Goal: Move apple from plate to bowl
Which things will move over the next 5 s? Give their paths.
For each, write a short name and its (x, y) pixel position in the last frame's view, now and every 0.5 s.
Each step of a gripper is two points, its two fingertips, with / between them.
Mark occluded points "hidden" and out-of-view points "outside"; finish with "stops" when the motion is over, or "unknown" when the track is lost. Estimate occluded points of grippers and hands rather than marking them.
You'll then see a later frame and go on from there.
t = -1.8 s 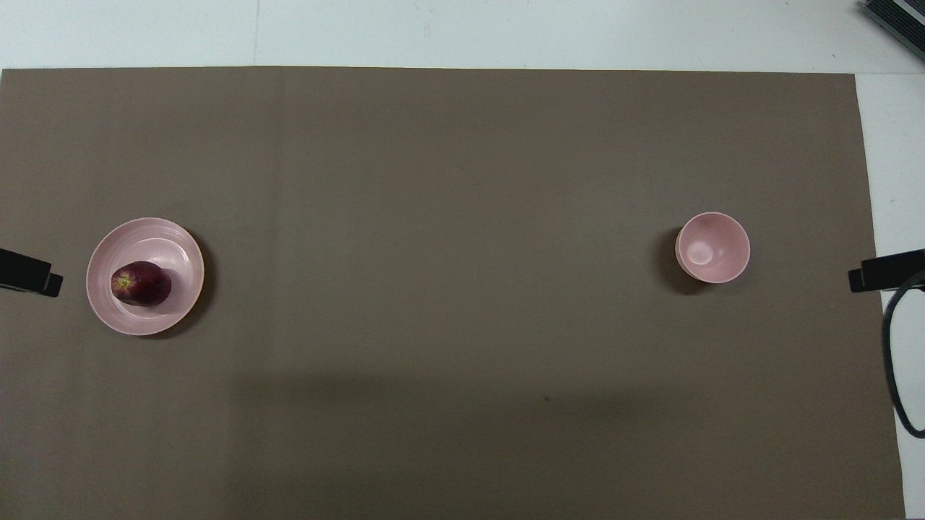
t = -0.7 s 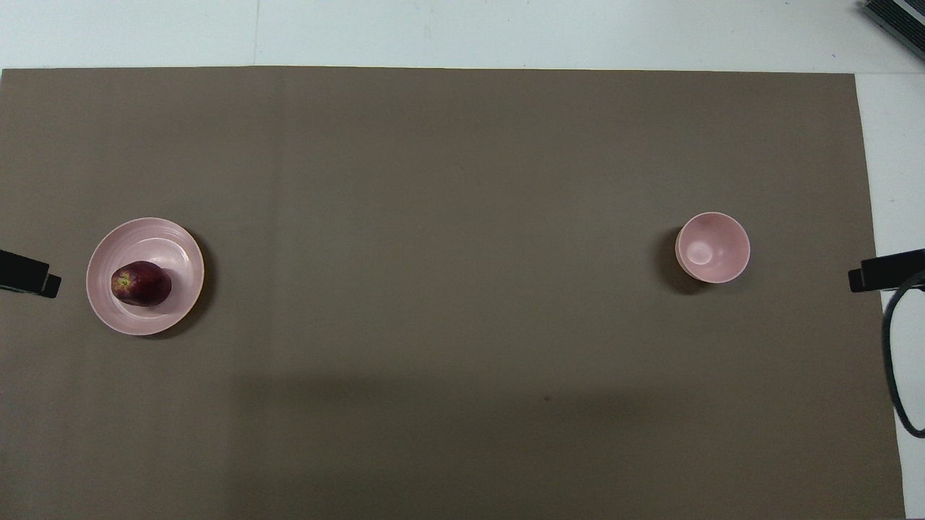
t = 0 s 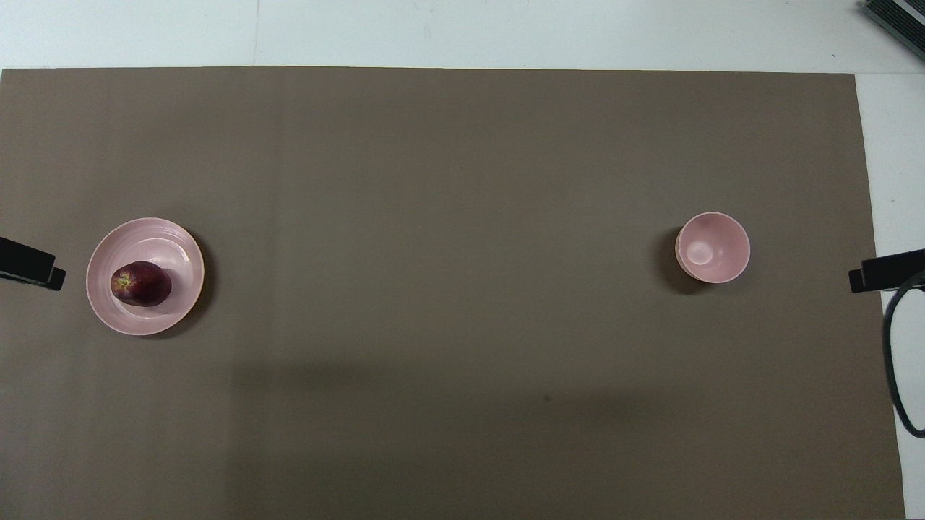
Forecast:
dark red apple: (140, 283) (140, 283) (140, 283) (140, 283) (140, 283) (140, 283) (141, 283) (162, 277) (183, 270) (232, 263) (307, 276)
robot's left gripper: (52, 280)/outside (66, 263)/outside (95, 257)/(25, 256) (122, 262)/(62, 260) (155, 275)/(101, 273) (161, 290)/(110, 288) (162, 291)/(120, 289) (160, 285)/(119, 287) (201, 276)/(159, 279) (253, 266)/(212, 270) (331, 272)/(292, 285)
robot's right gripper: outside/(854, 280) outside/(854, 280) outside/(854, 281) outside/(855, 282) outside/(854, 282) outside/(854, 282) outside/(854, 282) outside/(854, 282) outside/(854, 282) (899, 284)/(817, 288) (765, 287)/(710, 293)

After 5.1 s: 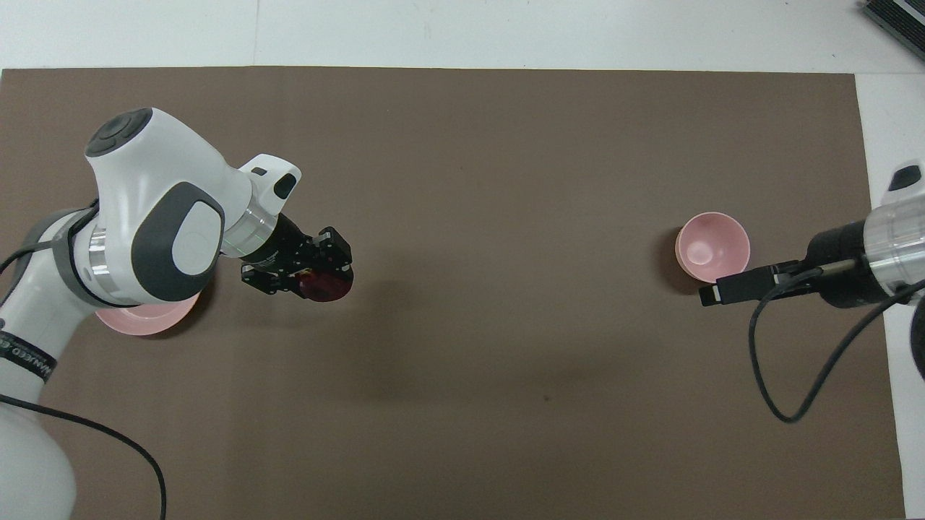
dark red apple: (324, 279) (363, 297) (419, 310) (475, 319) (532, 316) (583, 324) (620, 335) (641, 344) (644, 348) (646, 348) (668, 339)
robot's left gripper: (352, 276)/(312, 292) (407, 294)/(370, 320) (443, 292)/(410, 328) (495, 296)/(467, 343) (555, 287)/(536, 343) (613, 290)/(601, 350) (647, 301)/(638, 364) (659, 314)/(650, 377) (656, 306)/(645, 383) (630, 294)/(617, 370) (539, 289)/(512, 354)
robot's right gripper: (741, 291)/(691, 298) (703, 321)/(675, 336) (671, 323)/(662, 338) (641, 324)/(640, 337) (624, 329)/(624, 335) (621, 329)/(624, 324) (620, 334)/(623, 327) (618, 339)/(620, 330) (615, 343)/(616, 331) (617, 341)/(618, 329) (650, 333)/(645, 322)

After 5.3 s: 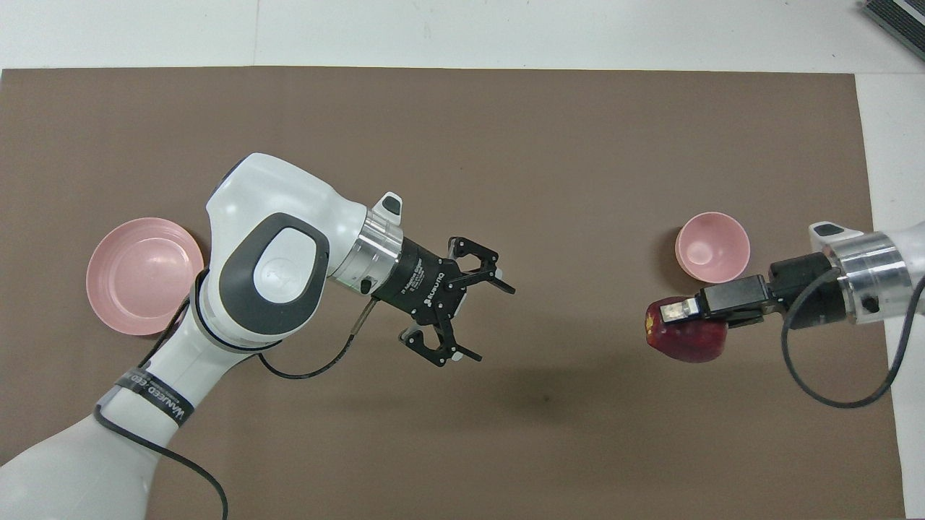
dark red apple: (687, 329) (718, 267) (713, 234) (717, 230) (718, 237) stops
robot's left gripper: (492, 297)/(460, 355) (410, 296)/(368, 341) (326, 312)/(271, 343) (258, 307)/(197, 326) (217, 251)/(156, 274) (213, 245)/(152, 268) (201, 236)/(138, 248) (166, 224)/(94, 227) (134, 235)/(56, 237) (120, 249)/(38, 251) (117, 250)/(35, 252)
robot's right gripper: (680, 310)/(667, 302) (715, 257)/(684, 258) (719, 218)/(681, 240) (726, 198)/(693, 230) (730, 215)/(699, 246) (733, 220)/(702, 251) (732, 224)/(702, 254) (736, 222)/(699, 258) (737, 216)/(693, 249) (761, 213)/(702, 230) (857, 230)/(779, 239)

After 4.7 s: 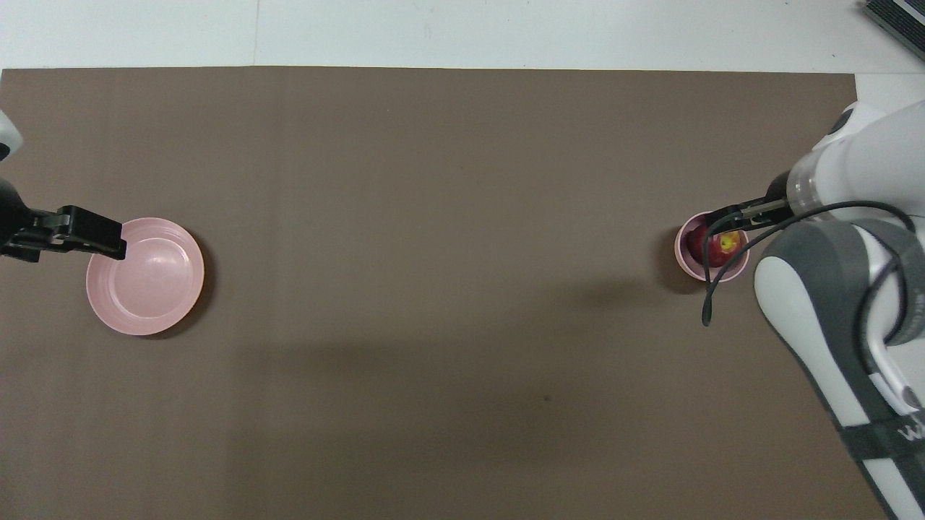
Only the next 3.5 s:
robot's right gripper: (778, 213)/(714, 226) (901, 247)/(816, 253) outside/(849, 299) outside/(863, 296) outside/(854, 293) (923, 297)/(839, 304) stops

